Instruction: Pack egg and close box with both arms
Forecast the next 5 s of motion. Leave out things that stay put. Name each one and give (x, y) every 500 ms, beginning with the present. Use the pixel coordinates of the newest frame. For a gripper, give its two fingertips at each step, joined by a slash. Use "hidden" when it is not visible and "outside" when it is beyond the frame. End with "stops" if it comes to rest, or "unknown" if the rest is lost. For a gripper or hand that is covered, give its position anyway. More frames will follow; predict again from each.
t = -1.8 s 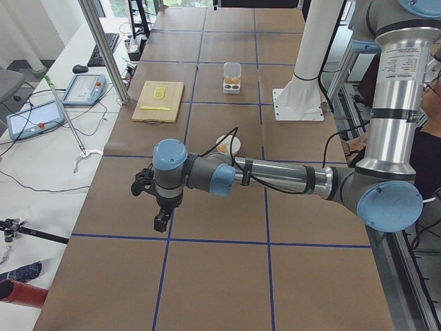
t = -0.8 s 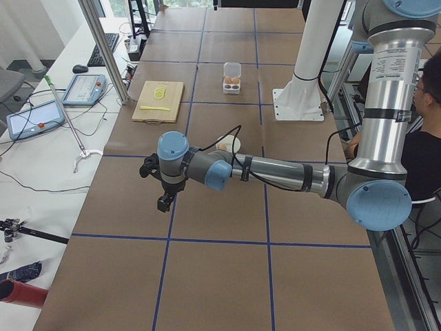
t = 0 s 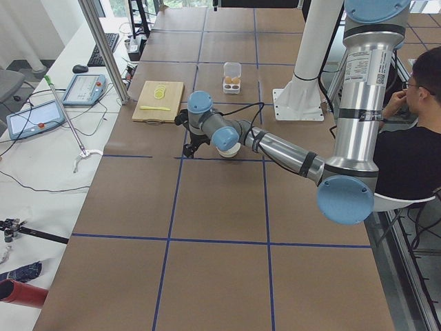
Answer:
brown egg: hidden (223, 148) (223, 148) (223, 148) (223, 148) (223, 148) (223, 148) (223, 148) (222, 145) (219, 138) (215, 130)
robot's left gripper: (192, 157)/(207, 145) (201, 141)/(217, 135) (208, 142)/(224, 138) (215, 146)/(230, 142) (221, 148)/(234, 143) (221, 149)/(233, 144) (221, 149)/(233, 144) (220, 149)/(233, 145) (220, 150)/(231, 146) (221, 150)/(228, 147) (212, 137)/(219, 135)

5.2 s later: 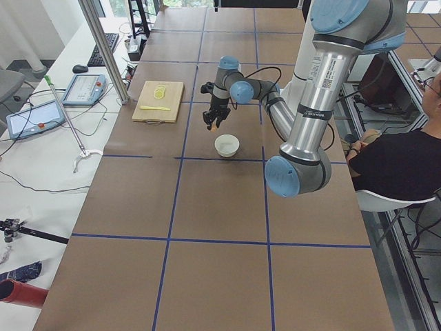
brown egg: (214, 128) (219, 110) (224, 92) (227, 83) (228, 82) (228, 82) (228, 83) hidden hidden hidden hidden
robot's left gripper: (209, 130)/(217, 128) (221, 105)/(227, 101) (226, 90)/(232, 86) (228, 86)/(234, 83) (230, 84)/(236, 81) (232, 84)/(238, 81) (230, 84)/(241, 78) (225, 87)/(236, 80) (204, 98)/(216, 91) (186, 114)/(199, 106) (175, 123)/(190, 116)
robot's right gripper: (217, 12)/(216, 7) (217, 12)/(216, 7) (217, 12)/(216, 7) (217, 12)/(215, 7) (217, 11)/(215, 7) (217, 12)/(215, 7) (217, 11)/(215, 7) (216, 14)/(214, 10) (214, 29)/(214, 26) (220, 52)/(221, 50) (231, 65)/(231, 63)

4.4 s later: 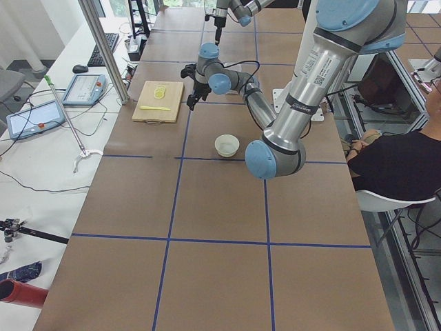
robot's left gripper: (192, 110)/(203, 101) (178, 122)/(192, 115) (172, 124)/(187, 117) (168, 128)/(184, 121) (157, 159)/(175, 150) (154, 208)/(173, 193) (169, 228)/(183, 208) (177, 222)/(188, 201) (178, 226)/(188, 205) (180, 229)/(190, 207) (181, 229)/(191, 207)
robot's right gripper: (217, 46)/(218, 44) (228, 61)/(229, 60) (230, 74)/(231, 72) (226, 63)/(229, 61) (217, 44)/(218, 40) (209, 23)/(208, 19) (209, 7)/(207, 2) (213, 7)/(211, 1) stops

